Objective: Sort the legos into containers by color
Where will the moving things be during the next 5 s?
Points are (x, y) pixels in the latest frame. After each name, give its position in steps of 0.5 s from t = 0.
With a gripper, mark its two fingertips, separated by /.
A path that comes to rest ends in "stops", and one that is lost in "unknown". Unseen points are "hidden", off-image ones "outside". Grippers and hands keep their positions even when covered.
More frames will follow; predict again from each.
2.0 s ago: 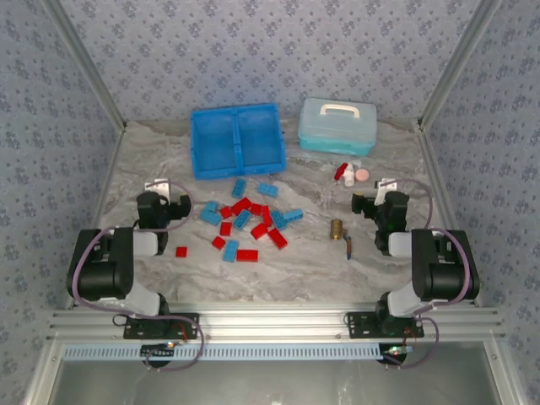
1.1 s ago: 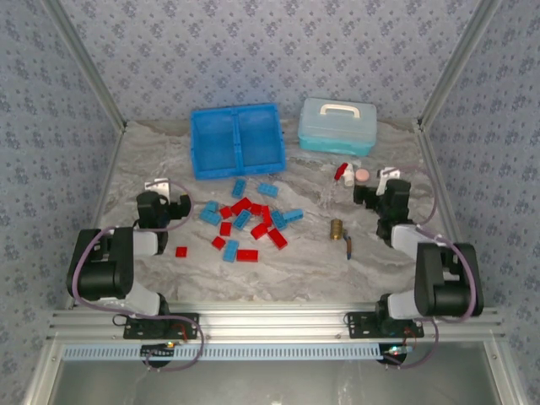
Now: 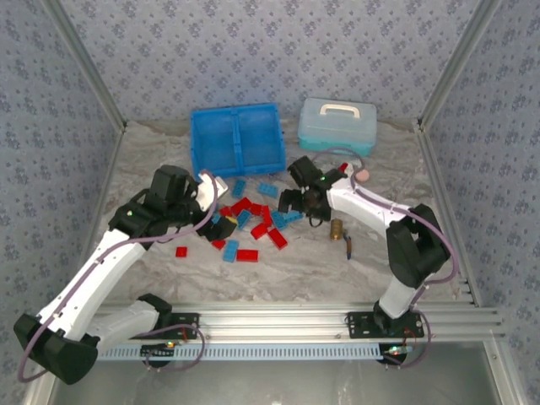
blue lego brick: (293, 215) (293, 215) (293, 215) hidden (256, 138) hidden hidden hidden (265, 140) stops
robot's left gripper: (214, 198)/(234, 222) (223, 221)/(235, 250) (226, 221)/(237, 250) (227, 219)/(238, 248) (211, 205)/(230, 233) (205, 198)/(227, 225) (208, 199)/(229, 227) (209, 200)/(230, 227) (215, 203)/(234, 231) (225, 209)/(240, 238) (225, 209)/(240, 238)
robot's right gripper: (286, 208)/(315, 215) (281, 213)/(305, 230) (285, 211)/(298, 224) (297, 214)/(301, 217) (252, 148)/(256, 148) (256, 145)/(260, 145) (250, 142)/(260, 143) (253, 139)/(266, 139) (270, 197)/(283, 194) (271, 214)/(283, 210) (272, 223)/(284, 219)

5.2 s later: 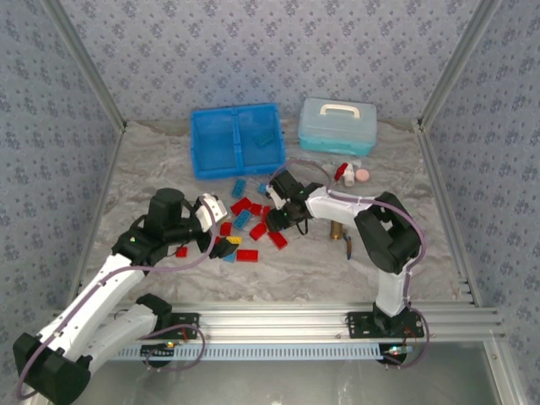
blue lego brick: (267, 190) (267, 190) (267, 190) (267, 190) (267, 190) (267, 190) (267, 190) (267, 190) (266, 185) (263, 176) (260, 167)
robot's left gripper: (225, 210)/(240, 239) (225, 210)/(240, 239) (222, 207)/(238, 235) (215, 203)/(234, 232) (215, 202)/(233, 231) stops
robot's right gripper: (272, 225)/(284, 220) (277, 223)/(285, 220) (270, 174)/(279, 172) (252, 140)/(260, 139) (252, 146)/(260, 145) (250, 148)/(263, 147) (256, 153)/(270, 147) (264, 186)/(278, 177) (262, 190)/(276, 180) (265, 196)/(274, 189) (262, 186)/(269, 181)

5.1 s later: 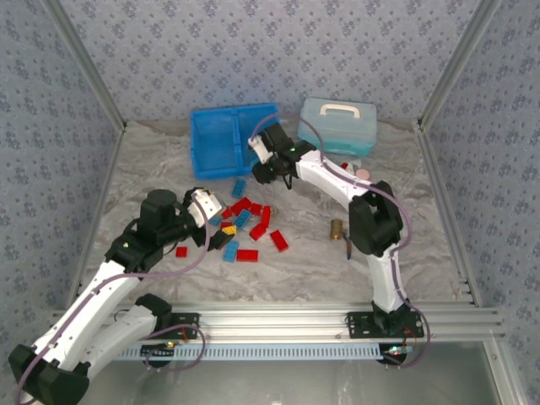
blue lego brick: (260, 165) hidden hidden hidden hidden hidden (265, 155) stops
robot's left gripper: (214, 198)/(234, 227) (210, 197)/(231, 224) (210, 197)/(231, 224) (210, 197)/(231, 224) (209, 196)/(230, 223) (196, 193)/(222, 214) (217, 189)/(240, 191) (227, 191)/(246, 193) (234, 190)/(245, 191) (243, 173)/(253, 174) (259, 128)/(268, 128)
robot's right gripper: (259, 175)/(266, 170) (250, 138)/(258, 137) (259, 148)/(267, 146) (258, 154)/(270, 152) (257, 150)/(271, 150) (236, 180)/(256, 182) (266, 186)/(296, 189) (281, 189)/(311, 193) (283, 190)/(314, 193) (286, 188)/(317, 192) (290, 185)/(321, 190)

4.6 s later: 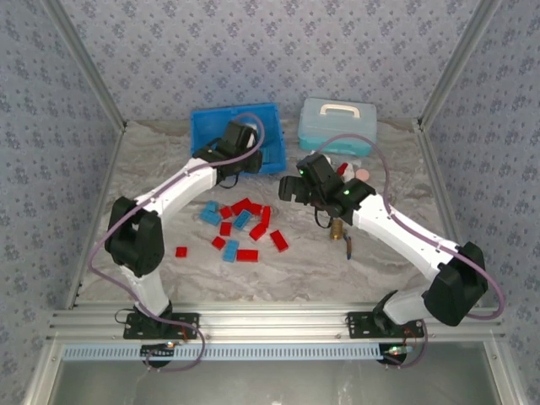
robot's left gripper: (246, 159)/(256, 160) (258, 131)/(267, 131) (256, 136)/(270, 137) (242, 127)/(259, 128) (227, 206)/(245, 211) (231, 221)/(248, 227) (238, 222)/(247, 226) (245, 204)/(254, 207) (256, 136)/(264, 138) (252, 134)/(260, 135) (247, 126)/(261, 127)
robot's right gripper: (287, 187)/(318, 191) (292, 186)/(324, 190) (295, 185)/(327, 190) (295, 185)/(327, 190) (293, 188)/(324, 192) (292, 189)/(323, 193) (292, 190)/(323, 194) (293, 190)/(324, 194) (294, 190)/(326, 194) stops

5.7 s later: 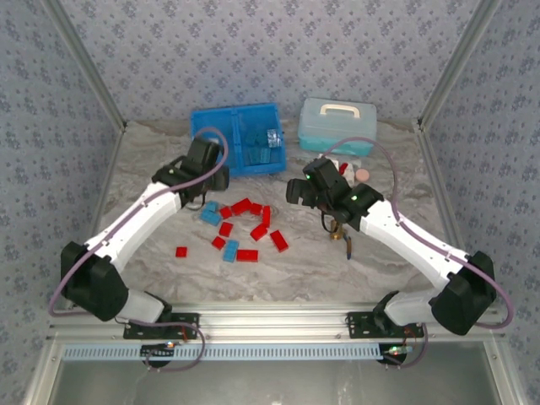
blue lego brick: (230, 251) (230, 251) hidden hidden hidden hidden hidden hidden hidden (263, 146) (263, 146)
robot's left gripper: (205, 175)/(222, 175) (217, 235)/(232, 234) (219, 254)/(231, 254) (224, 257)/(237, 258) (223, 256)/(237, 258) (228, 252)/(237, 253) (240, 175)/(250, 174) (255, 130)/(263, 130) (256, 144)/(267, 144) (255, 133)/(270, 133) (219, 153)/(236, 152)
robot's right gripper: (295, 189)/(326, 194) (293, 190)/(324, 194) (291, 191)/(322, 196) (291, 192)/(322, 196) (291, 192)/(322, 196) (291, 192)/(322, 196) (290, 191)/(321, 196) (291, 188)/(322, 192) (289, 187)/(320, 191) (288, 184)/(319, 188) (288, 182)/(319, 185)

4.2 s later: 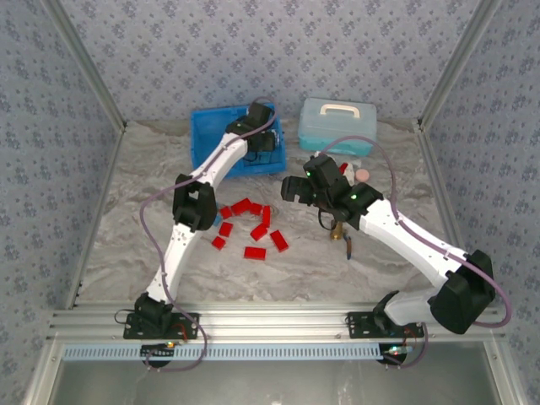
robot's left gripper: (255, 144)/(269, 144) (247, 123)/(263, 123) (206, 196)/(222, 193) (202, 221)/(217, 214) (202, 220)/(216, 213) (202, 222)/(216, 214) (206, 219)/(212, 216) (205, 200)/(212, 197) (235, 133)/(241, 130) (249, 121)/(255, 121) (249, 128)/(262, 129)

